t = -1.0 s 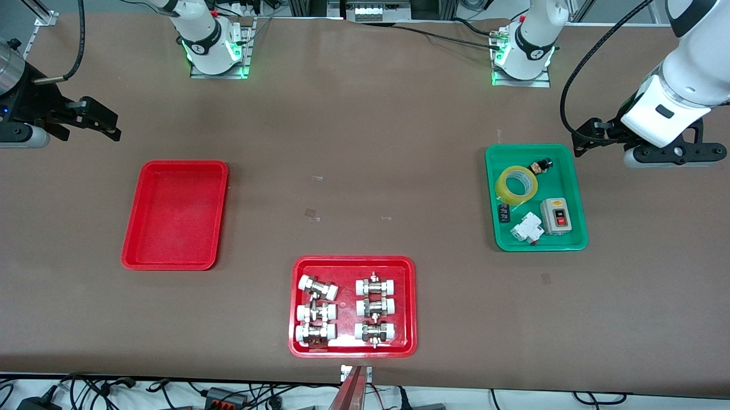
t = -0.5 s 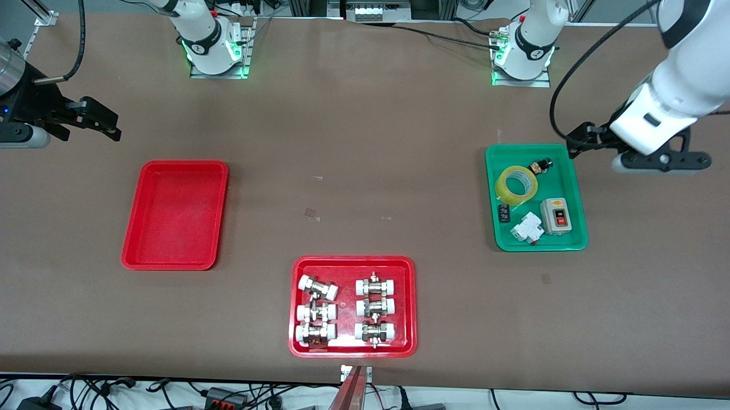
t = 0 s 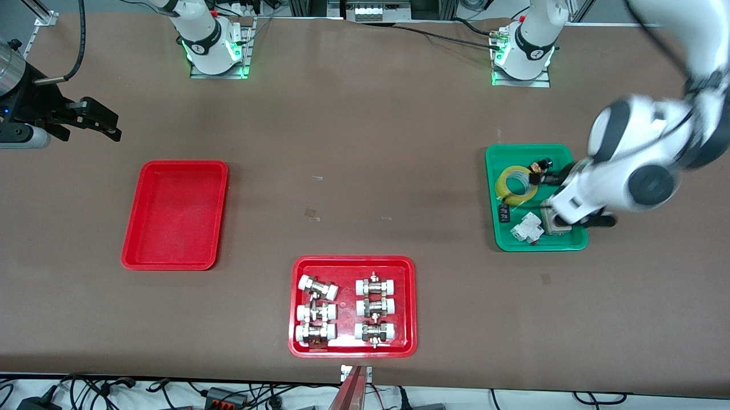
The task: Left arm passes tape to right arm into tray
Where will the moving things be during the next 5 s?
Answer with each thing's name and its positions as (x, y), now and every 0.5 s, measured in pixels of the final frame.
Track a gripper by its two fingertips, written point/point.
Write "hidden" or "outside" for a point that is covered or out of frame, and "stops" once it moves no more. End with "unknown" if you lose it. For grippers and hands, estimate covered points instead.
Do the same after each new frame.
yellow tape roll: (517, 184) (517, 184) (517, 184) (518, 183) (525, 178) (530, 173) (449, 177) (369, 185) (317, 190) (296, 201) (291, 205)
robot's left gripper: (534, 178)/(571, 179) (520, 182)/(551, 181) (516, 177)/(545, 176) (525, 177)/(536, 177) (539, 178)/(545, 179) (549, 173)/(556, 174) (509, 160)/(517, 163) (384, 181)/(392, 181) (329, 179)/(336, 177) (303, 190)/(308, 186) (297, 192)/(302, 188)
robot's right gripper: (70, 137)/(117, 137) (70, 137)/(117, 137) (70, 137)/(117, 137) (70, 137)/(117, 137) (70, 137)/(117, 137) (69, 137)/(116, 137) (71, 137)/(117, 138) (93, 133)/(136, 132) (145, 157)/(170, 142) (219, 196)/(239, 178) (249, 214)/(269, 196)

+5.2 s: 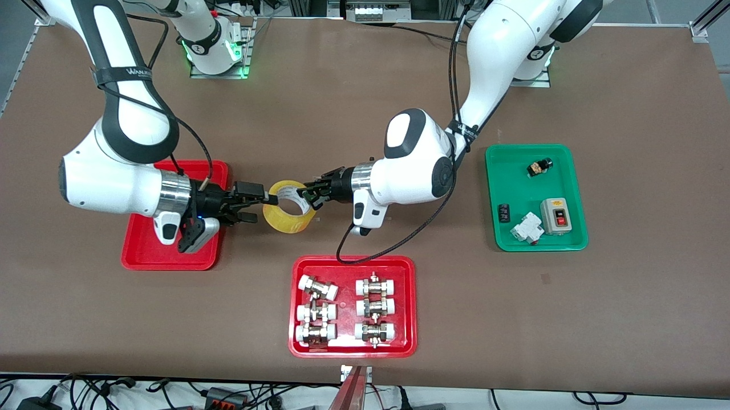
yellow tape roll: (289, 206) (289, 206) (289, 208) (249, 209) (208, 209) (192, 206) (185, 208) stops
robot's left gripper: (297, 193)/(302, 188) (297, 193)/(302, 188) (297, 195)/(302, 190) (335, 214)/(357, 195) (457, 201)/(485, 182) (534, 179)/(576, 169) (544, 174)/(591, 169) (546, 171)/(592, 169) (555, 169)/(601, 170) (565, 171)/(611, 171) (569, 155)/(612, 156)
robot's right gripper: (257, 218)/(276, 202) (266, 218)/(281, 205) (268, 218)/(280, 208) (263, 222)/(274, 212) (191, 216)/(198, 208) (172, 209)/(176, 200) (165, 217)/(174, 201) (145, 227)/(165, 206) (121, 192)/(157, 180) (93, 127)/(138, 123) (64, 123)/(113, 122)

